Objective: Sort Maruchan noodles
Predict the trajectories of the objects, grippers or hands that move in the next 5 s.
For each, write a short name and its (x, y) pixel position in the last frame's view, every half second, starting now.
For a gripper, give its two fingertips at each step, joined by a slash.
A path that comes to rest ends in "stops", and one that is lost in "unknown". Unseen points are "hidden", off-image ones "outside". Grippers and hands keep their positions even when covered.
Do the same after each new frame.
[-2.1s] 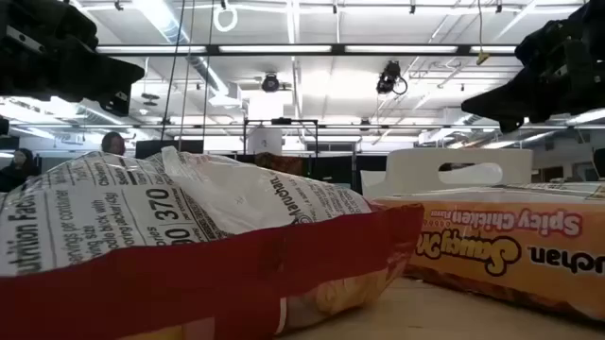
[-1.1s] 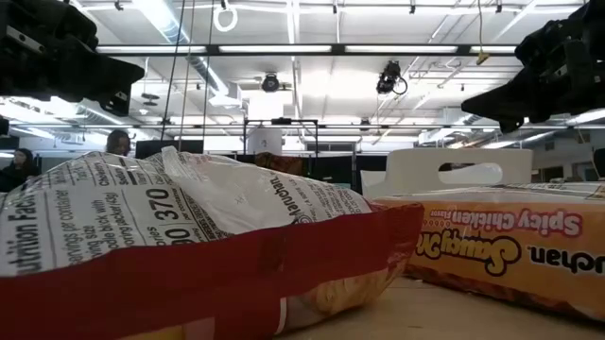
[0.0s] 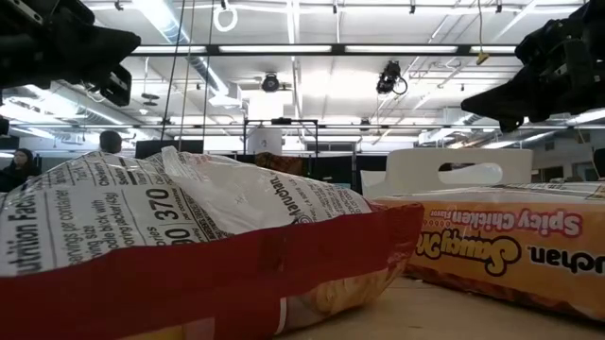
blue and yellow ramen packet: hidden hidden hidden hidden hidden hidden (112, 70) (207, 89) (176, 113) (154, 106) (145, 142)
robot's left gripper: (140, 43)/(138, 41) (136, 88)/(136, 87) (57, 105)/(50, 101) (100, 169)/(83, 182) (112, 198)/(99, 217) (63, 156)/(62, 157) (136, 32)/(136, 32) (203, 78)/(202, 78) (175, 92)/(175, 92) (166, 82)/(166, 81) (161, 117)/(158, 115)

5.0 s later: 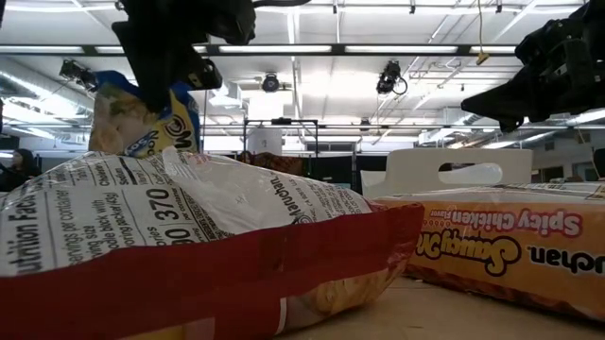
blue and yellow ramen packet: hidden hidden hidden hidden hidden hidden (5, 212) (5, 212) (5, 212) hidden (7, 198)
robot's left gripper: (161, 117)/(158, 115) (163, 106)/(155, 98) outside outside outside outside outside outside (68, 224)/outside outside outside

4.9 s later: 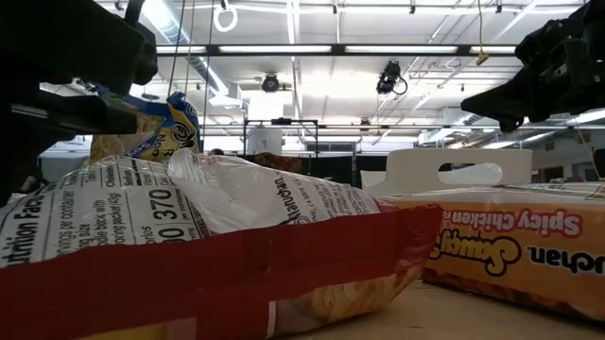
blue and yellow ramen packet: (146, 148) (146, 148) (146, 148) (146, 148) (146, 148) (149, 148) (151, 148) (157, 149) stops
blue and yellow ramen packet: (5, 217) (15, 123) (71, 58) (195, 38) (225, 111) (227, 152) (236, 167) (237, 170) (240, 170) (253, 184) (253, 188)
robot's left gripper: outside outside outside outside (219, 86)/(219, 86) (242, 114)/(242, 114) (249, 129)/(248, 129) (248, 133)/(248, 133) (253, 131)/(251, 129) (266, 85)/(264, 79) (263, 48)/(257, 37)
robot's right gripper: (462, 106)/(460, 108) (462, 106)/(460, 108) (462, 106)/(460, 108) (462, 106)/(460, 108) (462, 106)/(460, 108) (462, 106)/(460, 108) (462, 106)/(460, 108) (462, 105)/(460, 107) (455, 74)/(454, 76) (475, 115)/(471, 118) outside

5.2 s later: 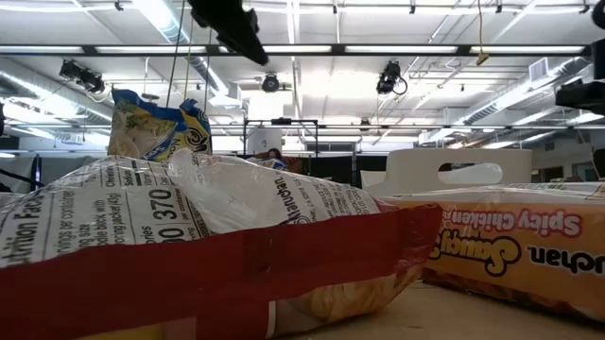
blue and yellow ramen packet: (159, 149) (159, 149) (159, 149) (159, 149) (159, 149) (159, 149) (159, 149) (159, 149) (153, 150) (145, 152) (136, 153)
blue and yellow ramen packet: hidden hidden (584, 181) (510, 95) (414, 46) (391, 33) (315, 47) (238, 61) (217, 71) (209, 81) (201, 92)
robot's left gripper: (266, 64)/(260, 55) (275, 51)/(266, 40) (302, 15)/(296, 2) outside (380, 3)/outside (383, 42)/(372, 29) (374, 56)/(370, 53) (248, 78)/(239, 73) (224, 127)/(213, 122) (208, 133)/(197, 130) (204, 115)/(192, 113)
robot's right gripper: outside outside outside (483, 56)/(482, 56) (392, 1)/(392, 1) outside outside outside (411, 24)/(403, 29) (435, 36)/(426, 43) (437, 35)/(427, 42)

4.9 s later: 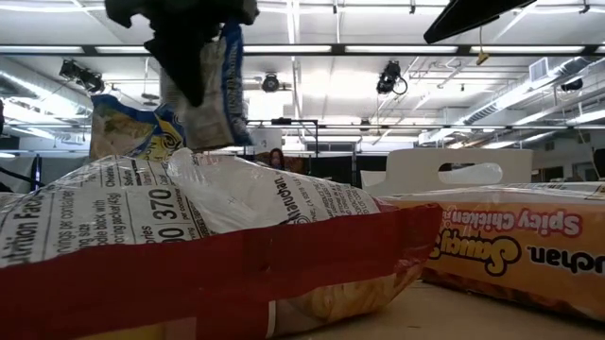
blue and yellow ramen packet: (139, 153) (124, 152) (109, 150) (95, 149) (95, 149) (95, 149) (88, 147) (75, 144) stops
blue and yellow ramen packet: (244, 190) (240, 190) (236, 189) (233, 189) (233, 189) (228, 183) (206, 161) (189, 150) stops
blue and yellow ramen packet: (203, 88) (190, 107) (177, 127) (164, 146) (164, 149) (164, 149) (157, 146) (144, 140) stops
translucent yellow bin: (161, 196) (148, 196) (135, 196) (123, 195) (123, 195) (123, 195) (115, 195) (101, 194) stops
robot's left gripper: (211, 112)/(200, 109) (194, 134)/(183, 132) (182, 168)/(168, 164) (161, 167)/(139, 152) (251, 115)/(246, 110) (222, 188)/(218, 186) (180, 157)/(179, 156) (158, 148)/(156, 147) (217, 40)/(216, 38) outside (205, 10)/(203, 8)
robot's right gripper: (437, 35)/(427, 42) (454, 28)/(442, 37) (484, 57)/(470, 64) (460, 67)/(449, 72) (448, 82)/(437, 86) (465, 88)/(449, 93) (466, 89)/(450, 94) (438, 87)/(433, 90) (454, 142)/(459, 134) (499, 179)/(502, 167) (505, 202)/(507, 193)

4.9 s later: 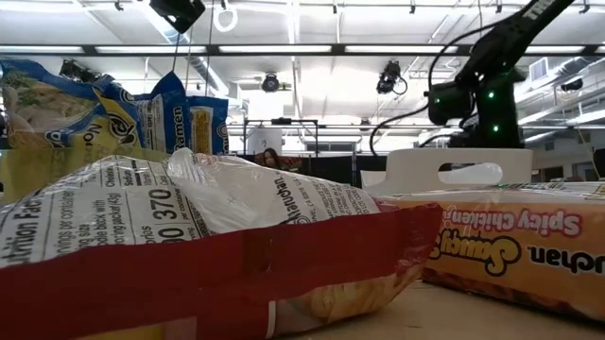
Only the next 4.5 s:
blue and yellow ramen packet: hidden hidden (415, 123) (360, 83) (346, 102) (302, 81) (259, 60) (223, 70) (208, 106) (206, 117)
robot's left gripper: (198, 17)/(196, 15) (224, 29)/(220, 24) (305, 25)/(299, 15) (361, 23)/(365, 21) (361, 56)/(366, 58) (359, 68)/(363, 67) (319, 43)/(319, 39) (245, 46)/(236, 36) (222, 83)/(215, 74) (230, 88)/(225, 78)
robot's right gripper: (505, 196)/(507, 186) (500, 180)/(500, 179) (447, 106)/(447, 106) (399, 73)/(399, 73) (385, 78)/(385, 79) (375, 65)/(375, 66) (372, 3)/(372, 13) outside outside outside/(360, 5)

